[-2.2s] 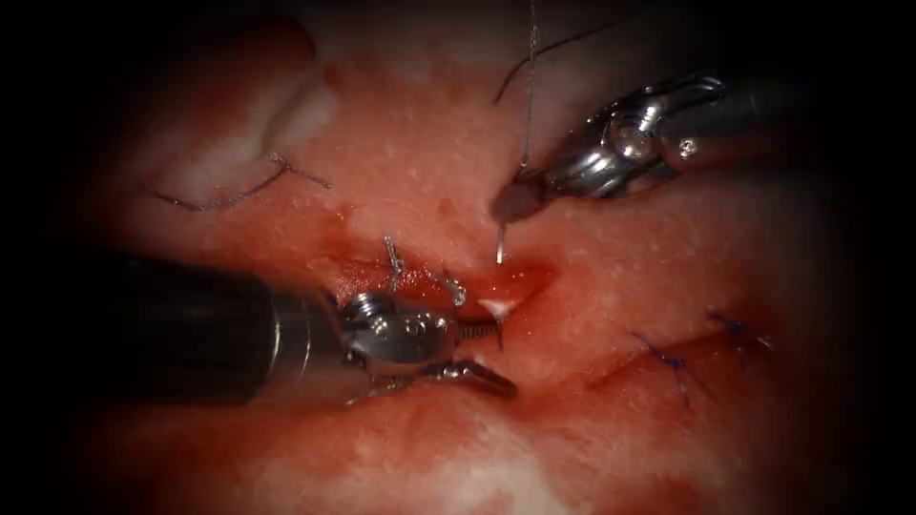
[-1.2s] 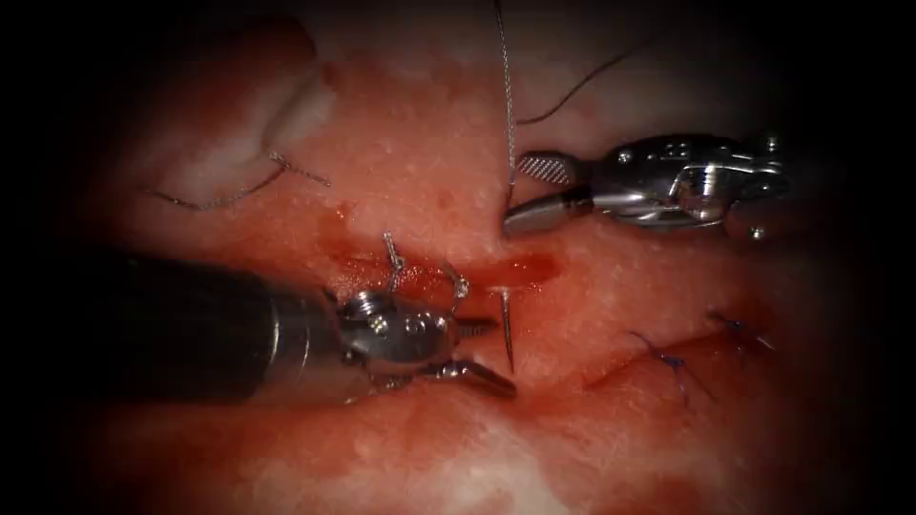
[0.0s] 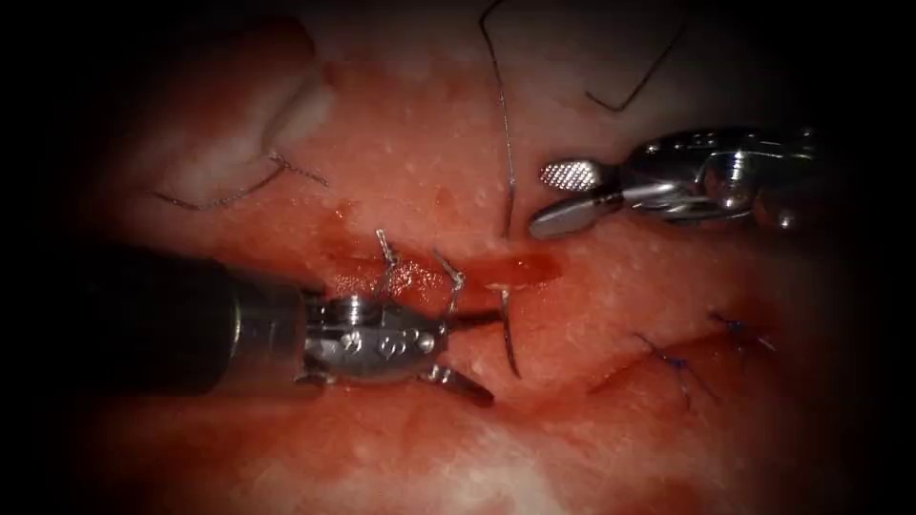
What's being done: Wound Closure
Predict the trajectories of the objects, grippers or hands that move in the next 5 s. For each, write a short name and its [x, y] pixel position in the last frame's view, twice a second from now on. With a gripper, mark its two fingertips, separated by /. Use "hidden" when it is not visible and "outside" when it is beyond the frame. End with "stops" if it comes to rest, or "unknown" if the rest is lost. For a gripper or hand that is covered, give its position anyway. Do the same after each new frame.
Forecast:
curved suture needle: [508, 279] [510, 279] [530, 319] [547, 308] [545, 242] [554, 262] [561, 279] [556, 283] [551, 286] [550, 277] [549, 267]
thin suture thread: [522, 57] [522, 57] [510, 79] [534, 97] [548, 100] [539, 116] [532, 129] [532, 129] [532, 129] [536, 123] [540, 117]
left gripper: [504, 315]/[492, 401] [538, 295]/[527, 378] [560, 351]/[560, 372] [580, 337]/[581, 363] [572, 271]/[569, 298] [581, 301]/[575, 327] [591, 325]/[582, 352] [585, 330]/[575, 362] [578, 336]/[568, 372] [548, 313]/[541, 336] [517, 290]/[513, 300]
right gripper: [540, 175]/[530, 230] [551, 176]/[540, 230] [556, 177]/[546, 230] [578, 189]/[570, 245] [597, 198]/[594, 253] [577, 192]/[581, 237] [547, 193]/[555, 233] [528, 213]/[536, 241] [510, 233]/[517, 249] [524, 209]/[528, 226] [538, 184]/[539, 202]

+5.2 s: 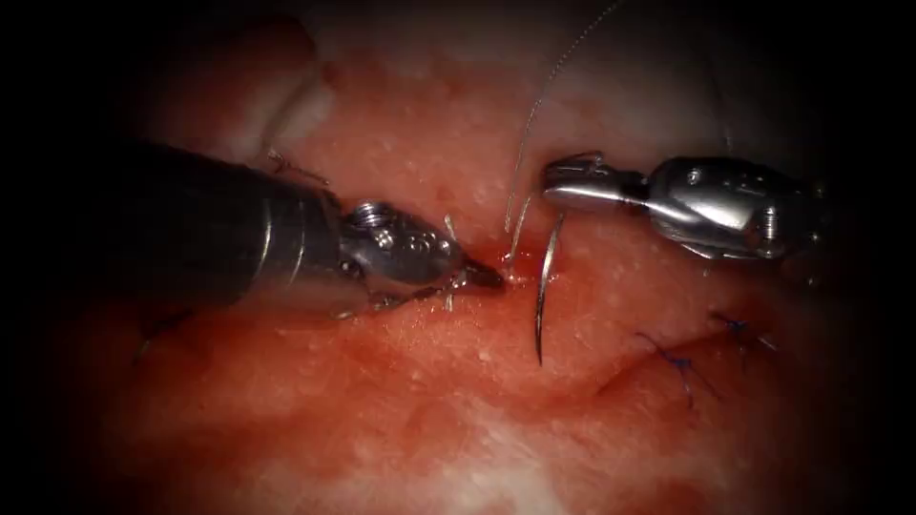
curved suture needle: [548, 263] [546, 261] [543, 251] [535, 232] [522, 231] [520, 241] [518, 248] [516, 250] [510, 253] stops
thin suture thread: [541, 114] [552, 114] [552, 109] [547, 97] [553, 93] [555, 96] stops
left gripper: [505, 280]/[502, 286] [499, 277]/[501, 285] [490, 278]/[498, 291] [481, 284]/[491, 302] [477, 285]/[492, 314] [477, 290]/[498, 334] [474, 305]/[496, 351] [457, 307]/[478, 351] [486, 350]/[506, 389] [487, 338]/[508, 372] [484, 334]/[507, 367]
right gripper: [544, 175]/[544, 193] [542, 172]/[541, 191] [541, 159]/[539, 179] [530, 140]/[527, 158] [510, 135]/[504, 154] [506, 144]/[498, 165] [506, 151]/[498, 172] [503, 154]/[495, 175] [496, 154]/[486, 177] stops

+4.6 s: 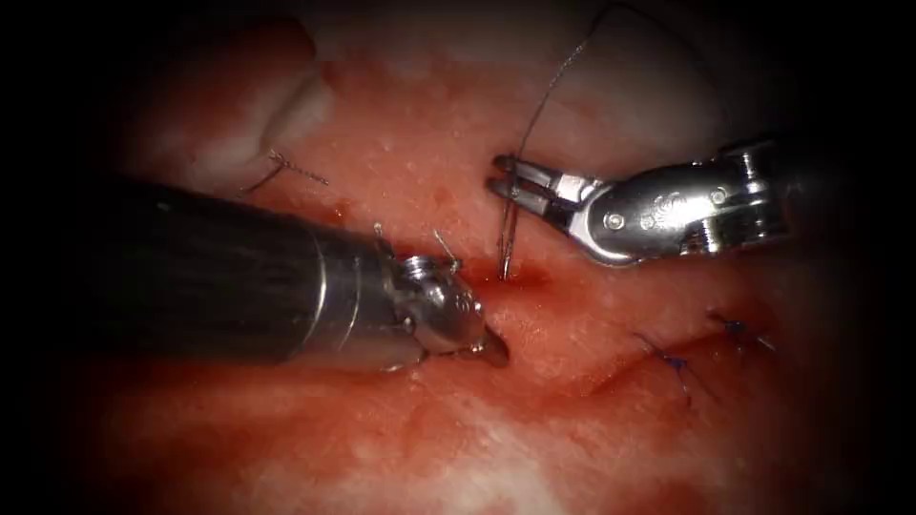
curved suture needle: [508, 256] [508, 255] [506, 252] [503, 251] [500, 252] [496, 255] [494, 259] [493, 263] [496, 261] [497, 269] [504, 290]
left gripper: [485, 332]/[507, 365] [484, 335]/[507, 368] [479, 336]/[502, 370] [474, 337]/[497, 371] [470, 337]/[493, 372] [469, 338]/[492, 372] [467, 338]/[491, 372] [466, 339]/[491, 372] [464, 339]/[490, 372] [462, 339]/[488, 371] [460, 326]/[486, 360]
right gripper: [495, 160]/[487, 183] [496, 157]/[489, 181] [494, 153]/[488, 177] [489, 151]/[484, 175] [483, 153]/[479, 177] [475, 161]/[470, 185] [469, 171]/[467, 195] [464, 180]/[463, 205] [467, 174]/[466, 197] [466, 192]/[466, 211] [480, 233]/[479, 264]

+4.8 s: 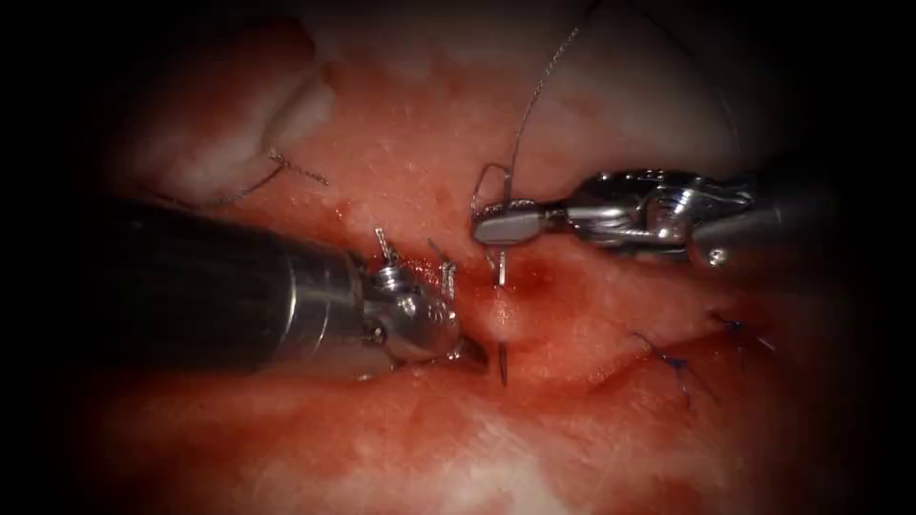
curved suture needle: [501, 278] [508, 308] [518, 296] [525, 286] [518, 287] [514, 308] [509, 330] [544, 393] [514, 362] [435, 276] [347, 189]
thin suture thread: [548, 112] [548, 117] [558, 141] [564, 162] [555, 170] [540, 175] [536, 179] [542, 179] [542, 179] [526, 179] [505, 173]
left gripper: [461, 339]/[488, 370] [458, 308]/[482, 345] [488, 304]/[488, 369] [518, 309]/[501, 384] [541, 340]/[535, 366] [540, 349]/[540, 375] [537, 369]/[539, 397] [577, 433]/[576, 466] [549, 408]/[547, 444] [472, 315]/[471, 357] [385, 220]/[384, 260]
right gripper: [474, 220]/[474, 236] [490, 253]/[487, 306] [519, 246]/[520, 299] [545, 240]/[549, 293] [555, 241]/[560, 292] [556, 250]/[559, 293] [555, 284]/[553, 298] [512, 289]/[512, 302] [498, 283]/[498, 295] [500, 282]/[500, 293] [536, 247]/[527, 301]

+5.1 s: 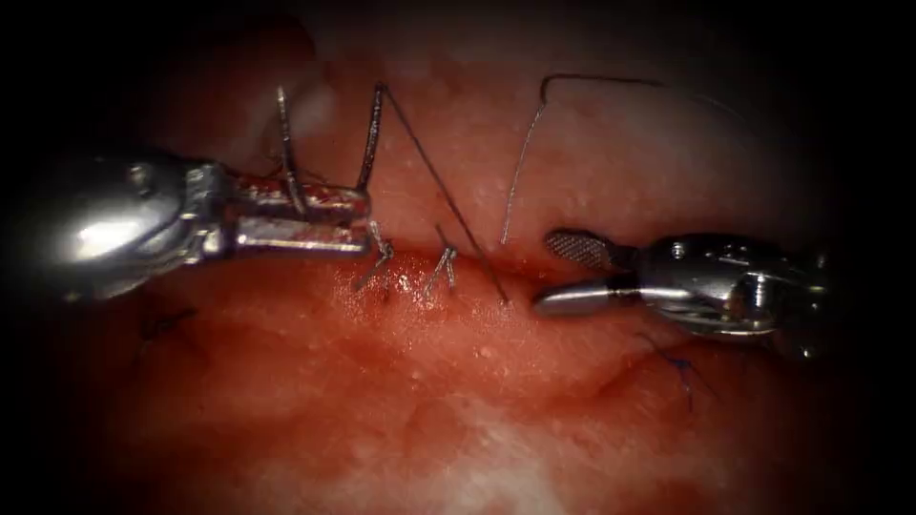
curved suture needle: [329, 172] [296, 97] [306, 86] [309, 80] [309, 99] [313, 153] [287, 204] [255, 189] stops
thin suture thread: [501, 172] [487, 164] [488, 164] [488, 164] [484, 173] [468, 229] [440, 293] [407, 257] [401, 250] [412, 250] [412, 269]
left gripper: [368, 202]/[366, 240] [339, 126]/[343, 166] [354, 114]/[359, 153] [358, 108]/[363, 146] [355, 126]/[360, 165] [350, 185]/[354, 223] [316, 242]/[320, 279] [282, 229]/[284, 266] stops
right gripper: [545, 239]/[534, 303] [502, 252]/[487, 316] [503, 253]/[487, 316] [504, 255]/[485, 319] [493, 281]/[480, 327] [455, 380]/[453, 397] [433, 479]/[429, 505] [513, 383]/[496, 465] [508, 282]/[479, 368] [479, 306]/[470, 335] [469, 358]/[464, 373]

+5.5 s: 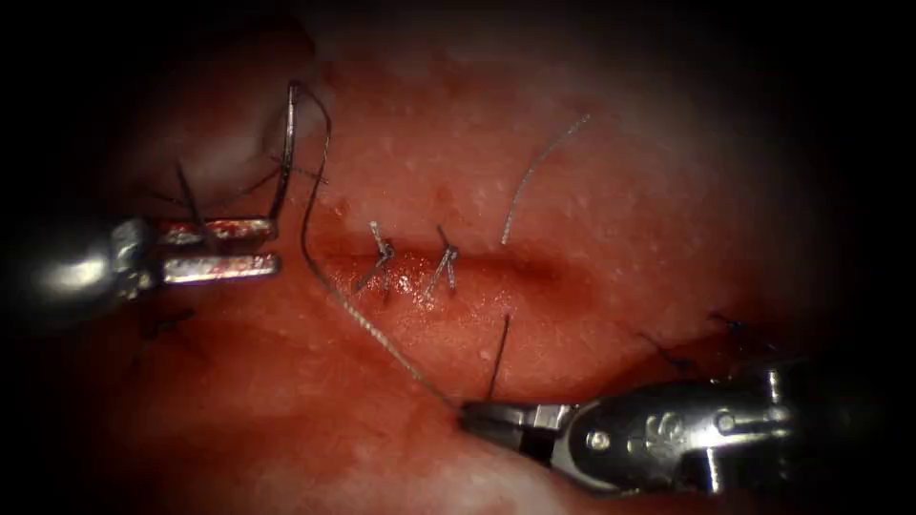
curved suture needle: [249, 187] [249, 187] [249, 187] [251, 189] [254, 192] [251, 206] [246, 227] [240, 248] [250, 251] [259, 254] [268, 257]
thin suture thread: [408, 293] [404, 293] [401, 293] [401, 293] [401, 293] [399, 288] [396, 280] [394, 272] stops
left gripper: [275, 226]/[279, 265] [274, 227]/[277, 264] [273, 227]/[275, 263] [275, 229]/[278, 265] [278, 231]/[280, 266] [234, 241]/[245, 270] [158, 256]/[185, 276] [83, 272]/[126, 282] [166, 218]/[190, 244] [248, 164]/[255, 206] [331, 110]/[319, 169]
right gripper: [462, 408]/[458, 423] [541, 300]/[525, 340] [620, 192]/[591, 256] [556, 171]/[530, 221] [518, 173]/[507, 197] [513, 168]/[503, 192] [518, 150]/[495, 194] [524, 132]/[487, 196] [522, 139]/[486, 204] [521, 146]/[486, 211] [520, 153]/[485, 219]

